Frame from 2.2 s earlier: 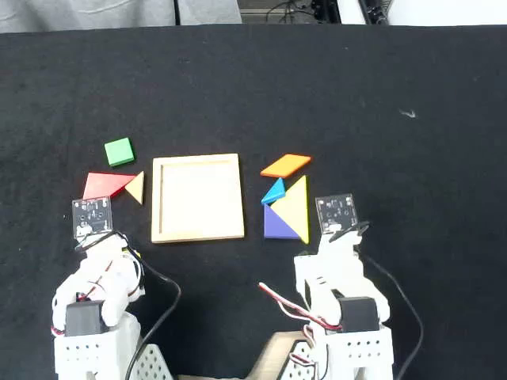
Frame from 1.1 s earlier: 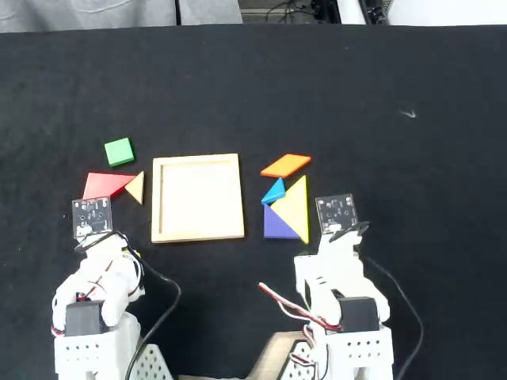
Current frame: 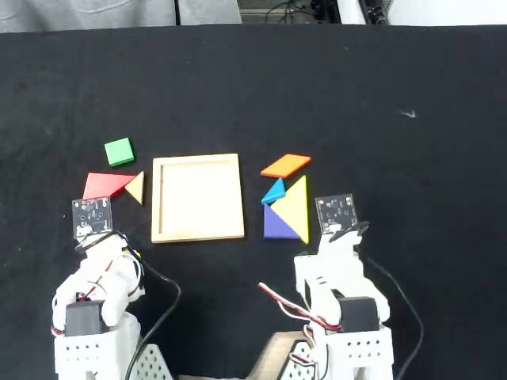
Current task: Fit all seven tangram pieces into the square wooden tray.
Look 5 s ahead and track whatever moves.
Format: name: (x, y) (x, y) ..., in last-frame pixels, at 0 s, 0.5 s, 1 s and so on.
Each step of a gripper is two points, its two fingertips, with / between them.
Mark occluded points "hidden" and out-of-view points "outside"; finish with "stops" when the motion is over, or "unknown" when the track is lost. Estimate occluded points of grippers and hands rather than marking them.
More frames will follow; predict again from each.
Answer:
left gripper: (120, 244)/(114, 244) (120, 244)/(114, 244) (126, 240)/(119, 240) (126, 214)/(119, 214) (127, 189)/(120, 189) (136, 191)/(129, 191) (129, 194)/(122, 194) (122, 196)/(115, 196) stops
right gripper: (325, 239)/(331, 238) (324, 239)/(330, 238) (326, 182)/(331, 182) (321, 180)/(327, 180) (316, 190)/(322, 188) (311, 182)/(320, 179) (296, 180)/(318, 175) (286, 199)/(313, 193) (282, 204)/(307, 197) (278, 203)/(303, 195) (278, 200)/(302, 194)

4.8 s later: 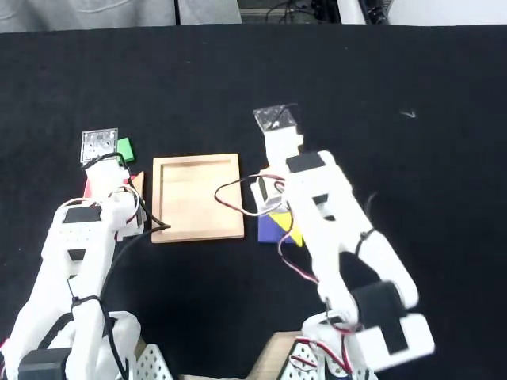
large yellow triangle: (289, 213) (290, 213) (299, 211) (307, 214) (311, 215) (315, 217) (318, 217) (320, 215) (323, 213) (327, 212) (329, 200)
right gripper: (280, 194)/(303, 188) (276, 210)/(299, 203) (292, 203)/(314, 199) (299, 204)/(321, 202) (302, 209)/(323, 206) (304, 213)/(324, 210) (306, 214)/(326, 212) (307, 210)/(328, 208) (309, 206)/(330, 205) (317, 206)/(337, 207) (325, 203)/(346, 204)

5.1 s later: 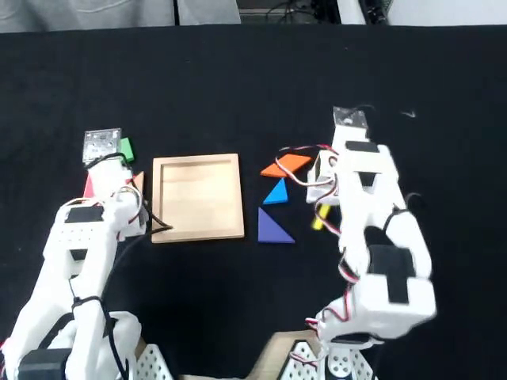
large yellow triangle: (330, 197) (334, 192) (336, 191) (336, 187) (333, 190) (329, 190) (317, 187) (299, 185) (259, 198) (219, 210) (196, 217)
left gripper: (124, 196)/(117, 196) (127, 196)/(120, 196) (127, 196)/(120, 196) (127, 196)/(120, 196) (127, 196)/(120, 196) (127, 196)/(120, 196) (127, 196)/(120, 196) (122, 198)/(115, 198) (99, 208)/(92, 209) (76, 217)/(69, 220) (62, 223)/(55, 226)
right gripper: (327, 202)/(348, 203) (341, 194)/(361, 197) (348, 192)/(368, 195) (334, 184)/(357, 185) (321, 188)/(346, 188) (318, 190)/(343, 188) (307, 188)/(331, 184) (290, 187)/(313, 181) (253, 202)/(269, 189) (216, 217)/(225, 198) (194, 220)/(200, 196)

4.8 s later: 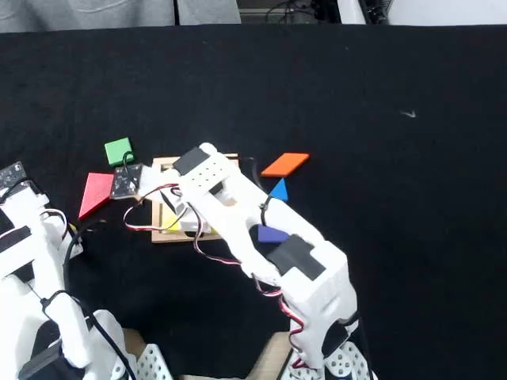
orange parallelogram: (285, 165) (285, 165) (285, 165) (285, 165) (285, 165) (285, 165) (285, 165) (284, 165) (292, 168) (301, 172) (301, 172)
right gripper: (194, 226)/(198, 203) (195, 210)/(203, 186) (196, 201)/(207, 177) (197, 200)/(210, 179) (198, 200)/(214, 181) (210, 195)/(227, 179) (237, 182)/(256, 171) (265, 170)/(284, 162) (286, 167)/(306, 162) (305, 168)/(326, 164) (284, 179)/(308, 173)

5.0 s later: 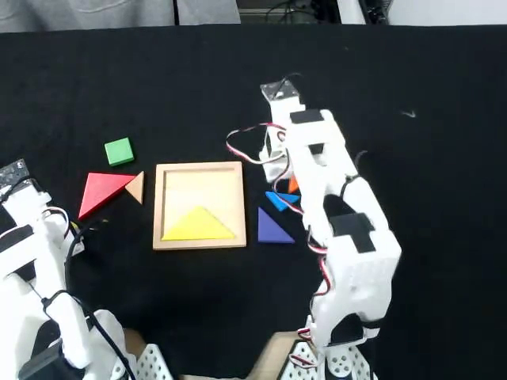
orange parallelogram: (301, 172) (310, 165) (316, 164) (323, 163) (320, 165) (281, 180) (242, 201) (229, 209) stops
right gripper: (284, 179)/(308, 173) (296, 169)/(319, 165) (305, 166)/(325, 163) (313, 164)/(332, 162) (312, 165)/(329, 163) (273, 181)/(290, 177) (234, 203)/(250, 198) (220, 209)/(238, 207) (219, 204)/(242, 202) (237, 187)/(259, 182) (264, 210)/(283, 198)

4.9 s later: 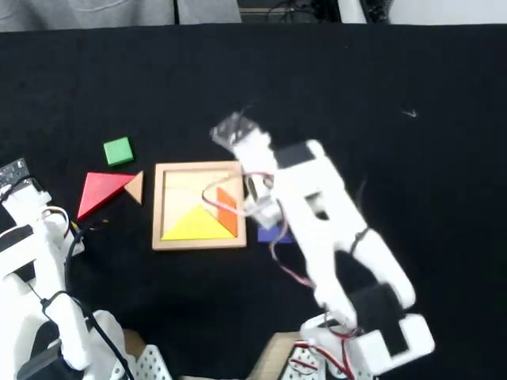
purple triangle: (271, 230) hidden hidden hidden hidden hidden hidden hidden hidden hidden (211, 180)
right gripper: (264, 208)/(284, 196) (264, 218)/(283, 205) (265, 227)/(282, 215) (268, 232)/(284, 220) (279, 212)/(294, 202) (271, 188)/(286, 181) (237, 170)/(253, 172) (224, 174)/(237, 184) (209, 176)/(223, 187) (213, 172)/(229, 172) (220, 169)/(239, 158)

